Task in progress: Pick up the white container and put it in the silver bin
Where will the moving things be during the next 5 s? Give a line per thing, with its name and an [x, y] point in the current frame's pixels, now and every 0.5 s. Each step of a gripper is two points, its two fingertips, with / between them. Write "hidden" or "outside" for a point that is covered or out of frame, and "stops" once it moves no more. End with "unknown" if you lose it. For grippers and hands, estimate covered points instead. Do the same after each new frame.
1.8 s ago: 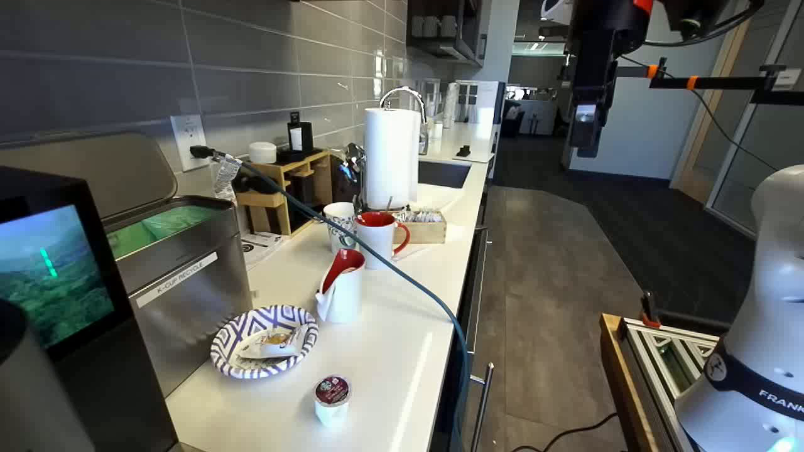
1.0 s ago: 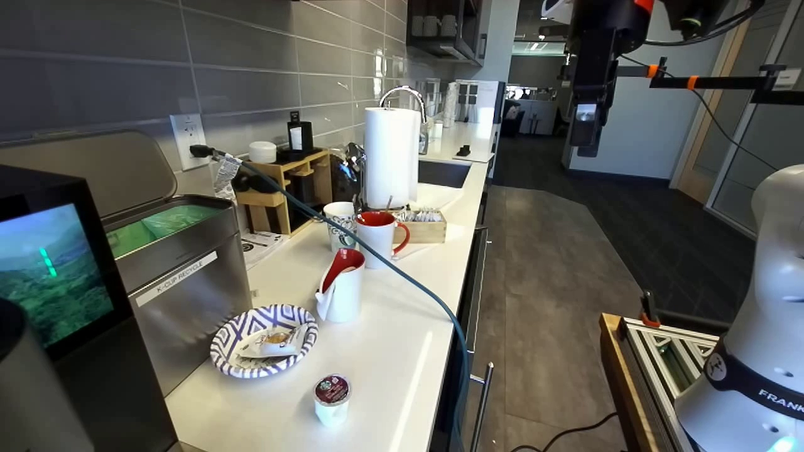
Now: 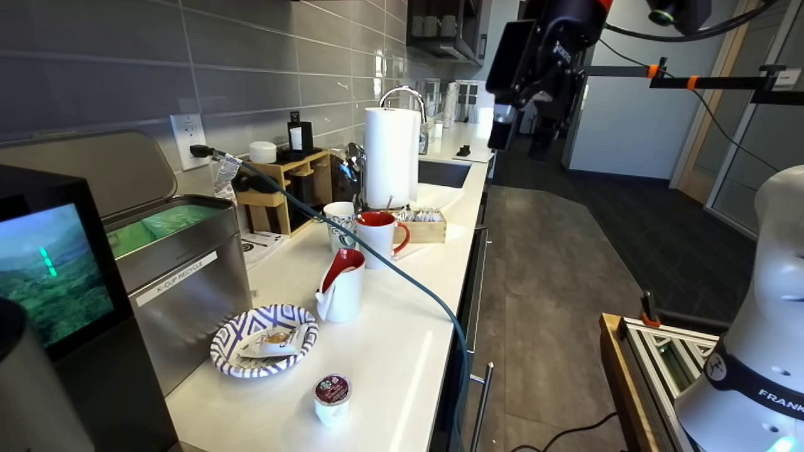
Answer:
gripper: [533, 162]/[498, 154] [509, 183]/[470, 195] [475, 193]/[429, 201] [396, 272]/[335, 295] [392, 317]/[333, 357] [377, 317]/[319, 357] [340, 352]/[289, 399] [355, 378]/[311, 431] [353, 374]/[309, 426] [353, 372]/[306, 425] [360, 372]/[311, 424]

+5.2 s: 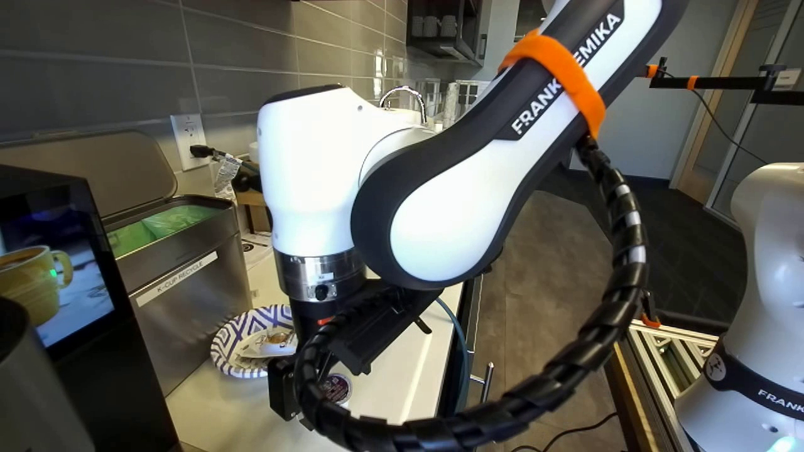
white coffee pod with dark red lid: [332, 401] [332, 400] [332, 399] [325, 356] [317, 312] [289, 231] [255, 138] [240, 125] [201, 126] [167, 146] [148, 164]
gripper: [362, 370]/[312, 420] [354, 377]/[321, 408] [348, 381]/[321, 405] [349, 365]/[319, 386] [341, 304]/[307, 314] [310, 224]/[276, 224] [277, 128]/[240, 124] [267, 123]/[229, 119] [219, 125]/[177, 119] [192, 148]/[151, 147] [170, 161]/[128, 163]

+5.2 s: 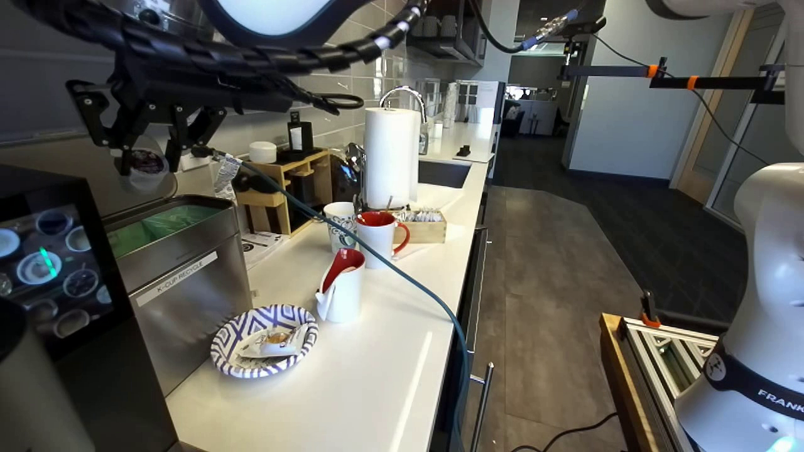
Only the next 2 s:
gripper: [169, 166]/[127, 169] [167, 165]/[116, 167] [178, 156]/[93, 158] [156, 152]/[77, 169] [150, 135]/[75, 158]

